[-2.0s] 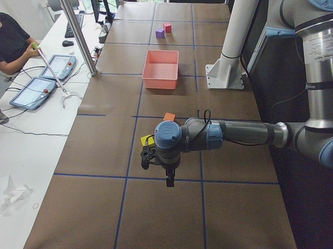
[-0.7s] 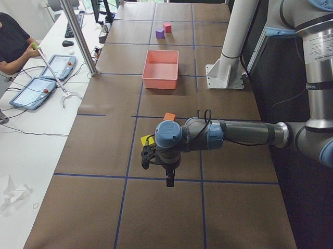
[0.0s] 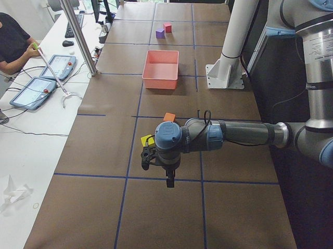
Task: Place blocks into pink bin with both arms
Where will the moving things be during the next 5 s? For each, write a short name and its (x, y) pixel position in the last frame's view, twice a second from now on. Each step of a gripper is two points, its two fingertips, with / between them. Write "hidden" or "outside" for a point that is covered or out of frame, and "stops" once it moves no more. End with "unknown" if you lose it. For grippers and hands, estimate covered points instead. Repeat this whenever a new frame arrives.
red block: (168, 28) (168, 28) (168, 28) (168, 28) (167, 28) (167, 27) (167, 26) (168, 29) (169, 36) (168, 49) (167, 59)
robot's left gripper: (171, 183)/(172, 164) (171, 183)/(172, 164) (171, 184)/(172, 164) (171, 183)/(172, 164) (171, 181)/(171, 161) (171, 180)/(171, 160) (169, 171)/(170, 151) (161, 150)/(164, 133) (157, 129)/(161, 114) (157, 119)/(163, 107) (163, 121)/(168, 110)
robot's right gripper: (180, 2)/outside (176, 8)/(173, 4) (173, 17)/(170, 13) (171, 24)/(167, 19) (169, 28)/(165, 24) (169, 30)/(166, 25) (168, 29)/(166, 26) (168, 25)/(167, 22) (169, 39)/(169, 36) (168, 52)/(169, 49) (168, 57)/(169, 53)

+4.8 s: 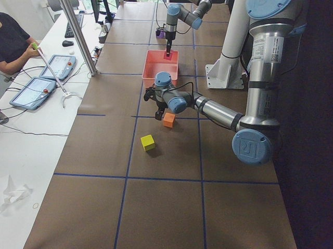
red block: (168, 56) (166, 63) (165, 65) (165, 65) (165, 65) (165, 65) (165, 65) (165, 65) (165, 65) (165, 65) hidden
orange block: (169, 120) (169, 120) (170, 112) (172, 99) (170, 86) (166, 74) (164, 71) (164, 77) (164, 78) (164, 78) hidden
robot's left gripper: (160, 119)/(166, 108) (164, 123)/(170, 113) (168, 126)/(172, 117) (173, 111)/(175, 104) (169, 78)/(170, 71) (164, 71)/(164, 65) (166, 73)/(166, 67) (167, 75)/(167, 67) (168, 72)/(168, 63) (170, 72)/(171, 61) (165, 87)/(169, 77)
robot's right gripper: (168, 57)/(169, 53) (168, 56)/(169, 51) (165, 47)/(167, 43) (162, 36)/(163, 31) (161, 30)/(162, 24) (159, 29)/(161, 23) (159, 31)/(162, 26) (158, 33)/(162, 28) (158, 34)/(163, 29) (160, 35)/(163, 31) (159, 34)/(161, 31)

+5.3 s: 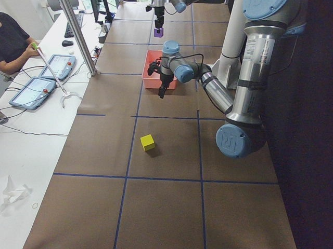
purple block: (159, 33) (163, 45) (167, 57) (169, 66) (169, 69) (168, 72) stops
yellow block: (148, 143) (148, 143) (148, 143) (148, 143) (148, 143) (148, 143) (148, 143) (148, 143) (148, 143) (148, 138) (152, 105)
robot's left gripper: (162, 98)/(167, 87) (153, 113)/(160, 103) (146, 126)/(154, 116) (142, 133)/(151, 123) (141, 138)/(153, 131) (142, 141)/(155, 134) (141, 143)/(155, 137) (142, 146)/(155, 140) (142, 147)/(155, 140) (144, 142)/(152, 137) (146, 111)/(151, 105)
robot's right gripper: (159, 34)/(161, 32) (167, 51)/(169, 48) (170, 63)/(173, 61) (169, 67)/(173, 63) (169, 56)/(173, 52) (169, 45)/(172, 42) (169, 42)/(172, 39) (168, 35)/(171, 32) (166, 26)/(168, 22) (166, 24)/(168, 20) (166, 22)/(167, 18)

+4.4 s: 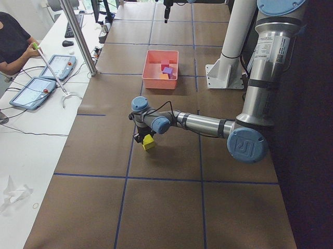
yellow block: (148, 143) (151, 110) (154, 78) (156, 68) (157, 62) (158, 65) (158, 69) (159, 72) stops
robot's left gripper: (143, 144)/(152, 139) (146, 118)/(152, 112) (152, 80)/(155, 73) (159, 65)/(160, 58) (155, 64)/(157, 59) (157, 68)/(158, 62) (158, 70)/(159, 65) (160, 68)/(162, 58) (164, 70)/(167, 59) (165, 99)/(170, 88) (164, 139)/(172, 125)
robot's right gripper: (166, 24)/(168, 20) (166, 22)/(167, 18) (166, 20)/(167, 16) (169, 16)/(171, 12) (170, 16)/(172, 11) (171, 17)/(173, 12) (171, 17)/(173, 13) (172, 17)/(173, 13) (171, 15)/(171, 10) (170, 9)/(171, 4) (173, 3)/outside

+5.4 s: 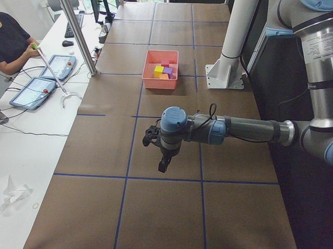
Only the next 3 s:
robot's left gripper: (165, 173)/(173, 155) (168, 177)/(173, 158) (169, 178)/(174, 159) (168, 177)/(172, 158) (172, 179)/(176, 160) (176, 181)/(178, 161) (176, 180)/(178, 160)

